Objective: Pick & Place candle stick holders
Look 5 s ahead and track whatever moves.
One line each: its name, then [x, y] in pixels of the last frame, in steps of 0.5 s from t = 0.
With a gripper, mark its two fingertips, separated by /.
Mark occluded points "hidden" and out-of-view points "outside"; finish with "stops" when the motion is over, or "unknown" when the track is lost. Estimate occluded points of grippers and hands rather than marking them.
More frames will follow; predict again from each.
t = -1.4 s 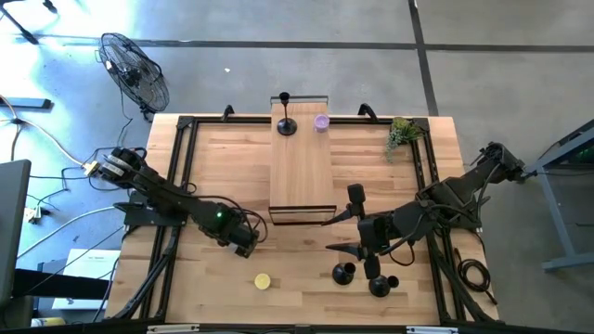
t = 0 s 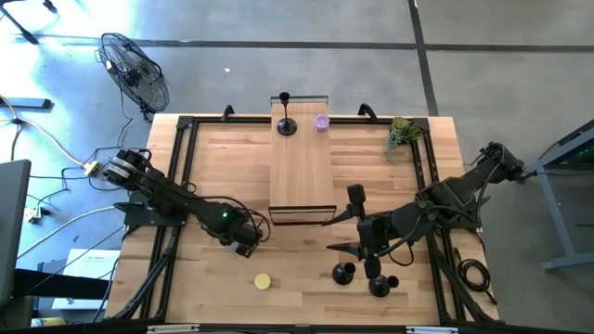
robot's left gripper: [224, 237]/[240, 247] [227, 238]/[238, 246] [224, 242]/[235, 250] [224, 240]/[234, 250] [228, 227]/[239, 238] [238, 218]/[250, 228] [244, 212]/[255, 223] [250, 210]/[260, 221] stops
robot's right gripper: [327, 246]/[323, 226] [328, 246]/[323, 226] [328, 246]/[323, 226] [339, 248]/[334, 228] [380, 225]/[377, 203] [371, 231]/[370, 212] [329, 228]/[328, 209] [307, 205]/[307, 187] [305, 208]/[306, 191] [310, 223]/[306, 206] [310, 224]/[307, 208]

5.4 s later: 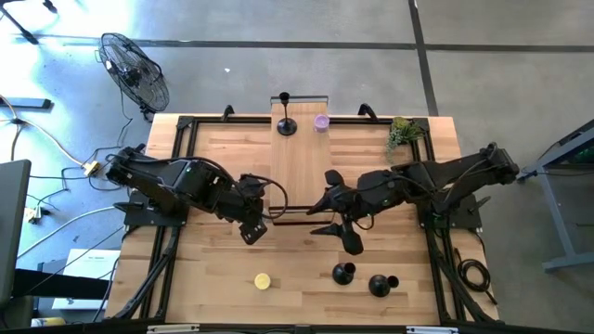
robot's left gripper: [250, 209]/[259, 221] [250, 209]/[259, 221] [250, 209]/[259, 221] [248, 208]/[257, 221] [247, 208]/[256, 220] [247, 208]/[256, 220] [247, 208]/[256, 220] [247, 207]/[257, 220] [247, 207]/[257, 220] [250, 208]/[258, 221] [265, 199]/[271, 214]
robot's right gripper: [311, 232]/[307, 214] [312, 233]/[308, 215] [313, 238]/[308, 221] [312, 240]/[309, 221] [311, 236]/[309, 216] [309, 227]/[309, 206] [312, 239]/[308, 219] [314, 245]/[308, 222] [312, 238]/[308, 209] [312, 230]/[308, 203] [299, 222]/[295, 198]

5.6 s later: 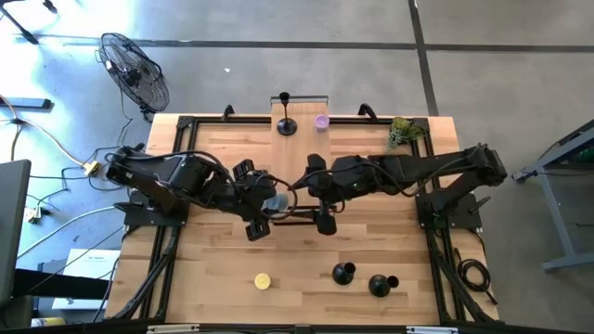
blue candle: [277, 203] [283, 203] [290, 202] [291, 203] [292, 204] [292, 205] [292, 206] [308, 195] [335, 176] [363, 158] [409, 144]
robot's left gripper: [273, 192]/[278, 209] [282, 192]/[286, 208] [284, 192]/[288, 209] [287, 193]/[291, 210] [290, 193]/[293, 210] [290, 194]/[293, 211] [291, 193]/[295, 211] [290, 191]/[295, 214] [286, 180]/[293, 205] [260, 164]/[271, 188] [254, 170]/[265, 193]
robot's right gripper: [291, 214]/[289, 189] [293, 210]/[292, 186] [296, 211]/[295, 187] [292, 216]/[291, 193] [292, 218]/[289, 195] [293, 216]/[290, 198] [293, 215]/[290, 199] [293, 216]/[291, 199] [305, 206]/[304, 189] [356, 169]/[359, 153] [401, 159]/[403, 144]

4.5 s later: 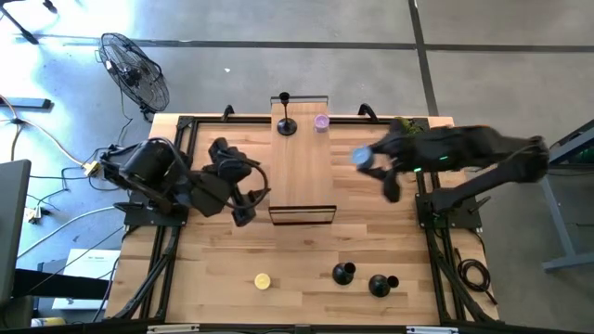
blue candle: [363, 158] [409, 144] [435, 132] [404, 153] [365, 163] [342, 155] [331, 149] [319, 147] stops
robot's left gripper: [260, 164]/[271, 188] [254, 170]/[265, 193] [255, 168]/[264, 193] [255, 148]/[263, 172] [257, 132]/[264, 153] [270, 119]/[273, 140] [271, 102]/[274, 121] [276, 105]/[278, 122] stops
robot's right gripper: [356, 169]/[359, 153] [401, 159]/[403, 144] [423, 147]/[428, 133] [391, 166]/[395, 154] [355, 172]/[360, 161] [334, 162]/[337, 151] [327, 158]/[329, 148] [313, 156]/[314, 146] [315, 157]/[317, 146] stops

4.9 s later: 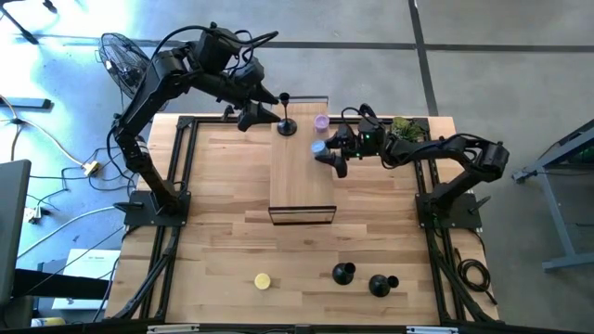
robot's left gripper: [278, 104]/[280, 121] [278, 105]/[280, 121] [276, 107]/[278, 123] [277, 112]/[277, 129] [278, 145]/[271, 162] [285, 179]/[275, 201] [303, 187]/[304, 214] [332, 198]/[338, 221] [337, 204]/[343, 226] stops
robot's right gripper: [315, 160]/[317, 149] [315, 162]/[316, 148] [317, 155]/[320, 139] [330, 136]/[335, 118] [368, 149]/[370, 130] [394, 175]/[390, 157] [400, 212]/[390, 194] [412, 232]/[399, 214] [394, 240]/[383, 221] [388, 254]/[375, 235] [370, 264]/[357, 245]

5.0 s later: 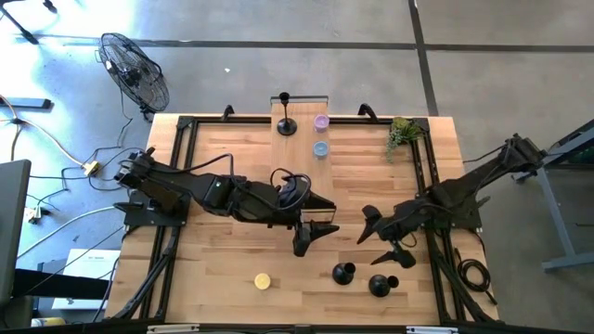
black candlestick holder: [344, 273] [344, 273] [344, 273] [344, 273] [344, 273] [344, 273] [347, 276] [349, 256] [350, 238] stops
robot's left gripper: [335, 205]/[340, 228] [334, 205]/[340, 228] [334, 205]/[340, 228] [334, 205]/[340, 228] [334, 207]/[339, 230] [334, 207]/[339, 230] [334, 209]/[339, 232] [333, 217]/[337, 239] [339, 224]/[342, 248] [349, 214]/[355, 238] [353, 212]/[359, 236]
robot's right gripper: [370, 264]/[357, 245] [367, 274]/[352, 256] [362, 279]/[347, 262] [357, 283]/[342, 265] [353, 283]/[339, 267] [349, 279]/[342, 271] [349, 279]/[344, 274] [357, 258]/[353, 252] [358, 236]/[354, 230] [361, 234]/[356, 227] [356, 237]/[351, 230]

